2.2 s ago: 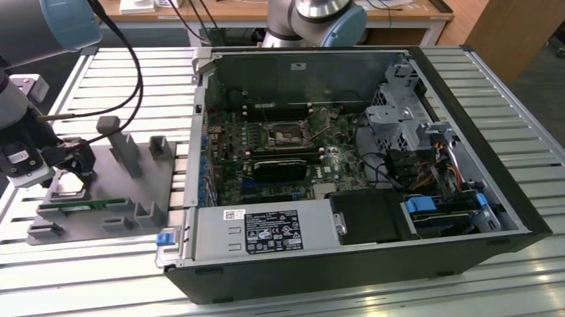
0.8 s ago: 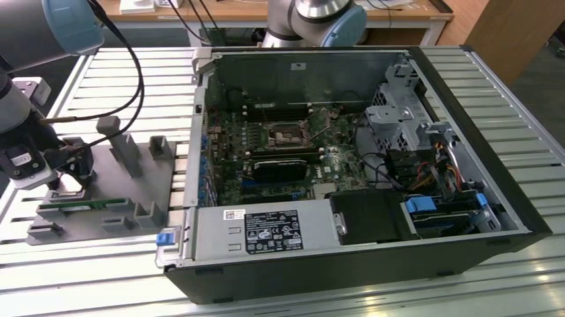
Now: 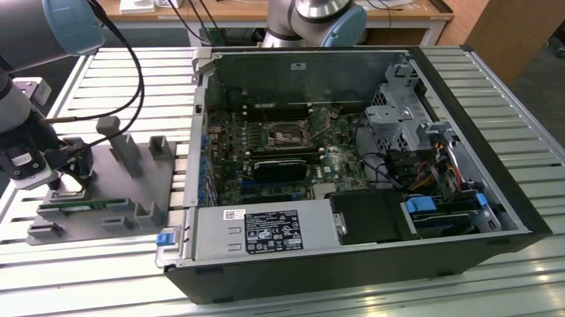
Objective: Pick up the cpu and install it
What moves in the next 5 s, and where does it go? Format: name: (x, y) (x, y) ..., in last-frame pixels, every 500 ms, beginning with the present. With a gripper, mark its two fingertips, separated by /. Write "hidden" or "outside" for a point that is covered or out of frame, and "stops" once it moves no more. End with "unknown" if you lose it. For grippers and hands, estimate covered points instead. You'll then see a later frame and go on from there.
silver square CPU: (68, 185) (68, 185) (68, 185) (68, 185) (68, 185) (68, 185) (67, 184) (67, 182) (65, 179) (62, 176) (60, 174)
gripper: (87, 187)/(61, 189) (87, 187)/(61, 189) (89, 186)/(59, 188) (89, 186)/(59, 188) (88, 187)/(60, 188) (87, 187)/(61, 189) (87, 186)/(61, 188) (86, 185)/(60, 187) (84, 183)/(58, 185) (81, 180)/(55, 182) (80, 179)/(53, 181)

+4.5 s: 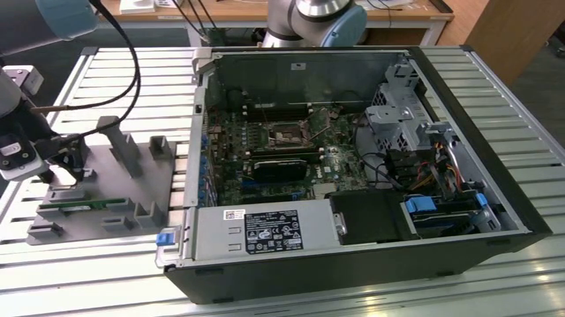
silver square CPU: (62, 176) (60, 174) (57, 173) (56, 171) (54, 169) (53, 168) (51, 167) (50, 165) (48, 163) stops
gripper: (81, 180)/(55, 182) (80, 179)/(53, 181) (78, 177)/(51, 179) (77, 175)/(49, 177) (75, 173)/(48, 175) (74, 172)/(46, 174) (73, 170)/(45, 172) (71, 168)/(43, 170) (69, 166)/(41, 168) stops

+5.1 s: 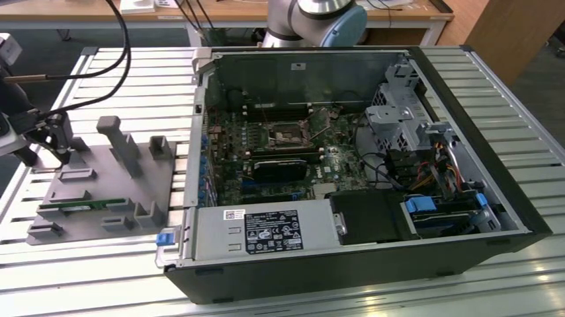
silver square CPU: (46, 160) (44, 158) (43, 157) (41, 156) (39, 153) (37, 151) (35, 148) (31, 144) (26, 140) (21, 135) (17, 130)
gripper: (68, 164)/(39, 166) (66, 161)/(37, 163) (66, 161)/(36, 162) (65, 160)/(35, 161) (62, 157)/(33, 159) (60, 155)/(30, 156) (58, 152)/(28, 154) (56, 150)/(25, 152) (53, 146)/(21, 148) (49, 142)/(17, 143) (43, 135)/(11, 137)

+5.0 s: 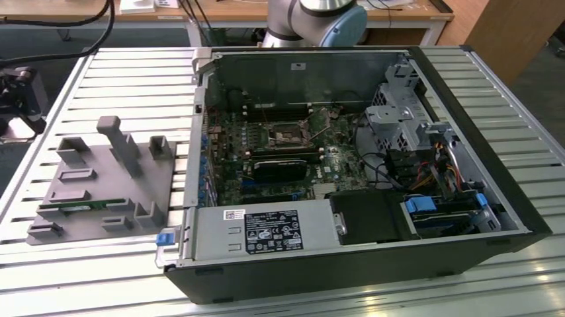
silver square CPU: (17, 130) hidden hidden hidden hidden hidden hidden (1, 74) (16, 74) (34, 74) (52, 73)
gripper: (43, 135)/(11, 137) (36, 126)/(2, 128) (27, 116)/outside (18, 105)/outside (7, 92)/outside outside (10, 82)/outside (26, 82)/outside (43, 81)/(4, 82) (60, 81)/(22, 82) (78, 81)/(41, 82)

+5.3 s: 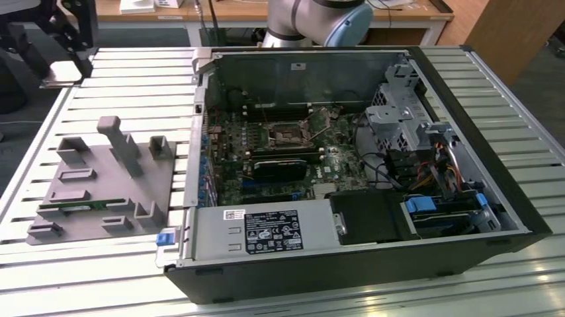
silver square CPU: (64, 73) (82, 73) (100, 73) (117, 72) (131, 72) (145, 72) (159, 71) (173, 71) (188, 71) (202, 70) (216, 68)
gripper: (89, 81)/(52, 82) (108, 81)/(71, 81) (126, 80)/(90, 81) (141, 80)/(106, 81) (157, 80)/(122, 81) (169, 80)/(134, 80) (179, 79)/(145, 80) (193, 79)/(160, 80) (208, 79)/(175, 80) (221, 78)/(189, 79) (234, 77)/(202, 77)

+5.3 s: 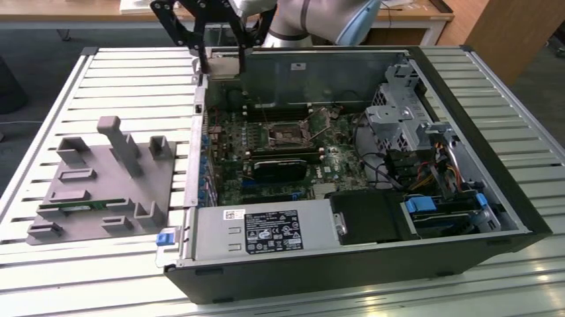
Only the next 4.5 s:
silver square CPU: (224, 68) (238, 67) (252, 66) (265, 66) (279, 65) (287, 65) (292, 65) (292, 66) stops
gripper: (241, 75)/(209, 76) (253, 73)/(223, 74) (266, 73)/(237, 74) (279, 73)/(250, 73) (292, 72)/(263, 73) (302, 72)/(274, 73) (305, 73)/(277, 73) (306, 74)/(278, 73) (307, 77)/(278, 74) (307, 79)/(279, 75)

